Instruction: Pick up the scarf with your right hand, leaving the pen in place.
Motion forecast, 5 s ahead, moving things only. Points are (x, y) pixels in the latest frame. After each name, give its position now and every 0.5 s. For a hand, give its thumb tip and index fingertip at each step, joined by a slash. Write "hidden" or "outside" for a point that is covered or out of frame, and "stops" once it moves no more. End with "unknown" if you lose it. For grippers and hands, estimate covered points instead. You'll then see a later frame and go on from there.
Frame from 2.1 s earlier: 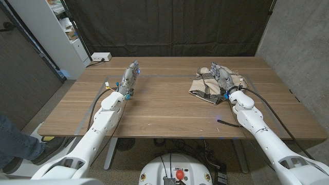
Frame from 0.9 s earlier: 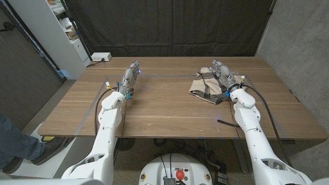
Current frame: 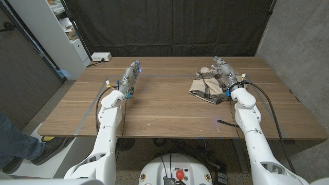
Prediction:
right robot hand: (212, 66)/(215, 57) (213, 65)/(216, 56) (215, 63)/(217, 54) (214, 55)/(218, 51) (212, 55)/(217, 50) (210, 57)/(216, 50) (207, 59)/(215, 50) (204, 60)/(214, 49) (203, 62)/(213, 49) (203, 63)/(213, 49) (203, 64)/(213, 50)

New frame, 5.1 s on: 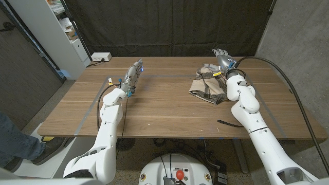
right robot hand: (203, 65)/(213, 50) (203, 66)/(213, 51) (203, 67)/(214, 53) (203, 69)/(215, 55) (202, 70)/(215, 57) (200, 72)/(215, 59) (198, 74)/(215, 61) (197, 76)/(215, 63) (196, 77)/(216, 65) (196, 79)/(216, 67) (199, 80)/(215, 69)

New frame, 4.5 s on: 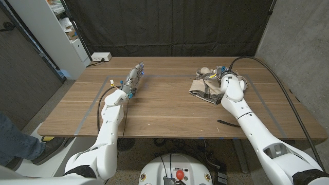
right robot hand: (196, 79)/(216, 67) (199, 80)/(215, 69) (202, 81)/(214, 71) (203, 83)/(213, 72) (205, 84)/(212, 74) (207, 85)/(212, 76) (208, 85)/(212, 78) (210, 85)/(212, 80) (211, 85)/(213, 81) (211, 85)/(213, 81) (212, 83)/(214, 79)

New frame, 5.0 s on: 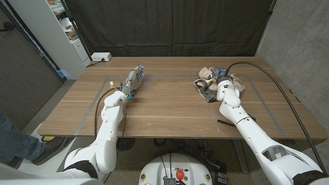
beige plaid scarf: (220, 84) (219, 83) (219, 81) (219, 79) (219, 76) (220, 73) (220, 71) (221, 68) (222, 65) (223, 62) (224, 60)
right robot hand: (212, 83)/(214, 79) (212, 80)/(215, 76) (213, 78)/(215, 73) (214, 75)/(216, 71) (215, 72)/(217, 67) (215, 70)/(218, 64) (216, 67)/(218, 62) (218, 64)/(220, 58) (219, 61)/(221, 56) (220, 58)/(222, 53) (221, 55)/(223, 50)

